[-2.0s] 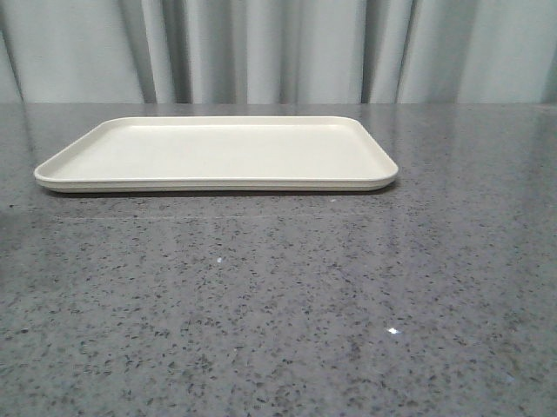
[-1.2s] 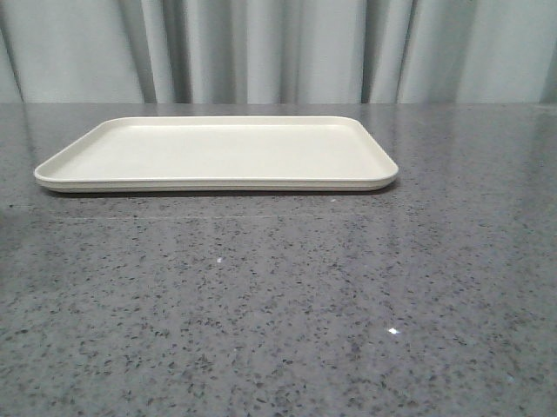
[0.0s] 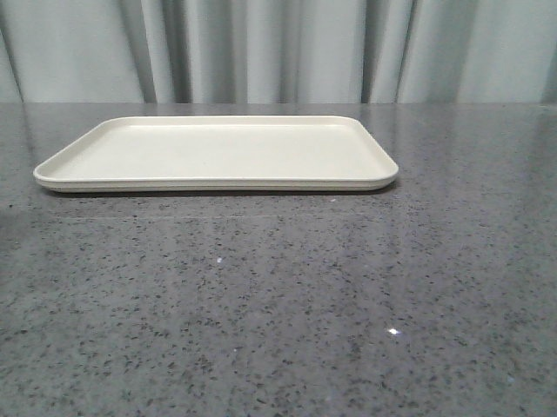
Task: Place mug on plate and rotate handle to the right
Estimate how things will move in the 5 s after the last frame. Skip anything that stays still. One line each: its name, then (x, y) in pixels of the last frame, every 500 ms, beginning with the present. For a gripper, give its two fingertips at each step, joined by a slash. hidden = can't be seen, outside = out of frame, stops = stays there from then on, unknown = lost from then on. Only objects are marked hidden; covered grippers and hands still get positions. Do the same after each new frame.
white smiley mug with black handle: hidden hidden hidden hidden hidden hidden hidden hidden (210, 67) (218, 113) (218, 118)
left gripper: outside outside outside outside outside outside outside outside (147, 46)/(162, 42) (161, 92)/(175, 89) (160, 97)/(182, 93)

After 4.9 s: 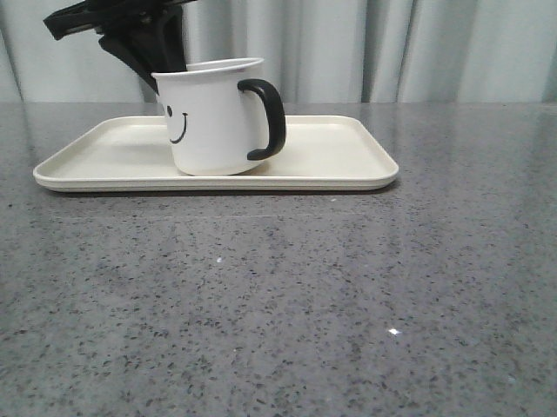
left gripper: (163, 96)/(177, 93) (151, 100)/(205, 92) outside outside outside outside outside outside outside outside outside
right gripper: outside outside outside outside outside outside outside outside (211, 57)/(288, 65) (228, 89)/(271, 94) (242, 73)/(256, 72)

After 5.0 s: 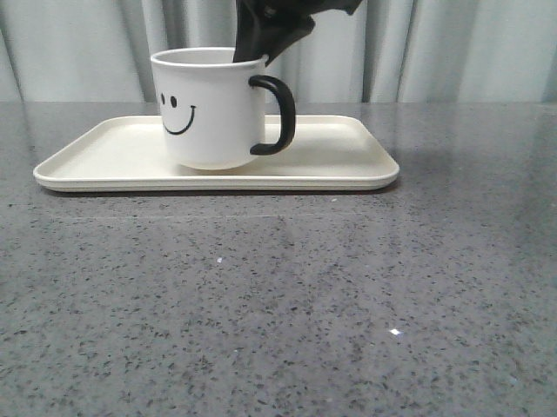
white smiley mug with black handle: (218, 108) (229, 38) (233, 70) (236, 103) (238, 116) (230, 119) (226, 120) stops
right gripper: (242, 73)/(256, 72) outside outside (231, 78)/(245, 76) (231, 78)/(245, 76) (227, 78)/(244, 75) (227, 50)/(246, 43) outside outside outside outside

